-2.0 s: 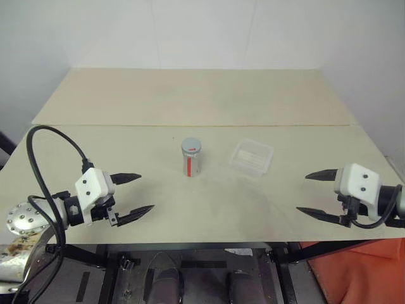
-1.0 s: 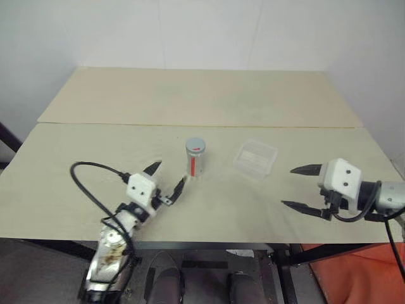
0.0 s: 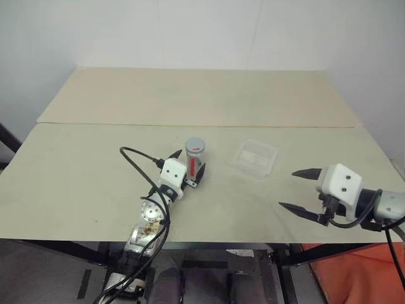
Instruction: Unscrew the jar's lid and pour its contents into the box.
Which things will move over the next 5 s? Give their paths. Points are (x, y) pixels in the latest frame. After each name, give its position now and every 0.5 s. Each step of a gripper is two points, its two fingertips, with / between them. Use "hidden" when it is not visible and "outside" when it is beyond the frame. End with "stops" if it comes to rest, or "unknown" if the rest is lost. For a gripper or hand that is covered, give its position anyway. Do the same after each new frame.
silver jar with red stripe: (196, 160) (195, 159) (190, 158) (193, 160) (203, 163) (213, 165) (218, 168) (221, 173) (226, 182) (228, 185) (227, 181)
grey lid with red mark: (196, 145) (194, 145) (190, 144) (194, 146) (204, 149) (215, 152) (221, 156) (225, 161) (229, 171) (231, 173) (230, 169)
left gripper: (182, 149)/(206, 163) (182, 148)/(206, 157) (184, 148)/(203, 153) (187, 149)/(203, 153) (196, 153)/(214, 158) (206, 156)/(225, 163) (212, 159)/(230, 168) (217, 163)/(232, 176) (222, 171)/(237, 188) (224, 173)/(240, 190) (223, 169)/(240, 184)
right gripper: (291, 174)/(278, 202) (294, 174)/(281, 202) (296, 170)/(281, 198) (290, 152)/(271, 179) (262, 146)/(241, 169) (233, 139)/(211, 159) (222, 140)/(201, 159) (222, 147)/(208, 167) (219, 159)/(218, 183) (223, 161)/(230, 190) (241, 152)/(243, 188)

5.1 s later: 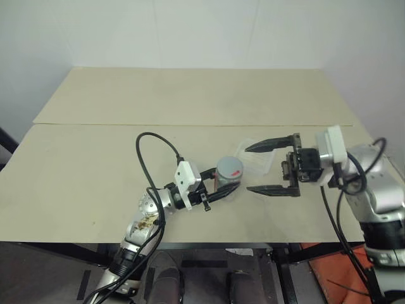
silver jar with red stripe: (227, 180) (227, 171) (227, 168) (227, 170) (228, 172) (232, 182) (233, 186) (233, 184) (234, 182) (234, 180) (230, 179)
grey lid with red mark: (230, 168) (230, 158) (232, 154) (231, 156) (231, 159) (235, 170) (236, 175) (236, 173) (236, 171) (237, 170) (233, 168)
left gripper: (223, 168)/(240, 182) (221, 160)/(236, 174) (223, 156)/(240, 167) (223, 158)/(239, 170) (223, 160)/(238, 174) (228, 170)/(242, 187) (229, 173)/(244, 193) (229, 171)/(243, 191) (229, 170)/(244, 189) (230, 169)/(244, 186) (227, 168)/(242, 184)
right gripper: (244, 150)/(246, 188) (234, 132)/(211, 158) (233, 141)/(209, 161) (231, 143)/(212, 161) (231, 146)/(215, 162) (226, 159)/(223, 182) (222, 161)/(229, 191) (223, 155)/(226, 187) (226, 149)/(221, 181) (228, 143)/(216, 175) (233, 144)/(221, 175)

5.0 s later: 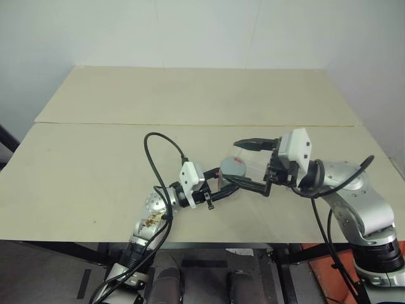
right gripper: (233, 144)/(221, 175) (239, 147)/(227, 177) (256, 143)/(244, 172) (261, 150)/(248, 178) (237, 147)/(223, 177) (228, 147)/(215, 176) (237, 151)/(224, 180) (248, 156)/(236, 184) (243, 157)/(232, 186) (229, 155)/(220, 185) (228, 158)/(220, 183)

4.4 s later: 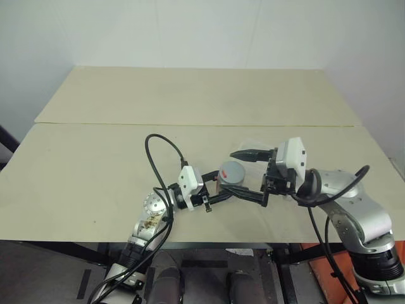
silver jar with red stripe: (230, 182) (230, 182) (230, 182) (230, 182) (222, 166) (217, 149) (220, 139) (232, 130) (248, 126) (240, 117) (218, 108)
grey lid with red mark: (232, 172) (232, 173) (233, 173) (237, 162) (301, 156) (297, 200) (296, 203) (298, 205) (301, 207) (300, 206) (297, 204)
left gripper: (226, 171)/(239, 189) (226, 172)/(240, 189) (227, 172)/(240, 189) (227, 172)/(243, 187) (218, 156)/(235, 170) (213, 141)/(227, 154) (218, 132)/(230, 144) (234, 127)/(240, 136) (252, 124)/(259, 128) (240, 113)/(251, 119) (211, 100)/(227, 110)
right gripper: (230, 155)/(220, 186) (228, 157)/(220, 183) (227, 160)/(220, 181) (231, 148)/(223, 168) (301, 145)/(285, 156) (296, 191)/(281, 198) (298, 181)/(277, 198) (294, 165)/(271, 180) (297, 179)/(271, 193) (296, 182)/(270, 196) (292, 181)/(268, 194)

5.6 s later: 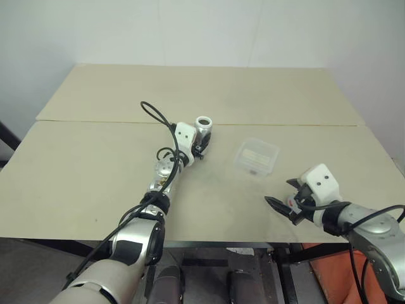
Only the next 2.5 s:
silver jar with red stripe: (202, 134) (201, 137) (199, 138) (198, 140) (197, 141) (194, 141)
left gripper: (194, 127)/(211, 132) (188, 131)/(218, 138) (178, 141)/(199, 154) (141, 150)/(161, 174) (143, 173)/(159, 198) (139, 177)/(154, 202)
right gripper: (286, 181)/(264, 196) (289, 181)/(267, 197) (294, 181)/(274, 199) (312, 180)/(296, 205) (328, 175)/(314, 202) (318, 170)/(303, 198)

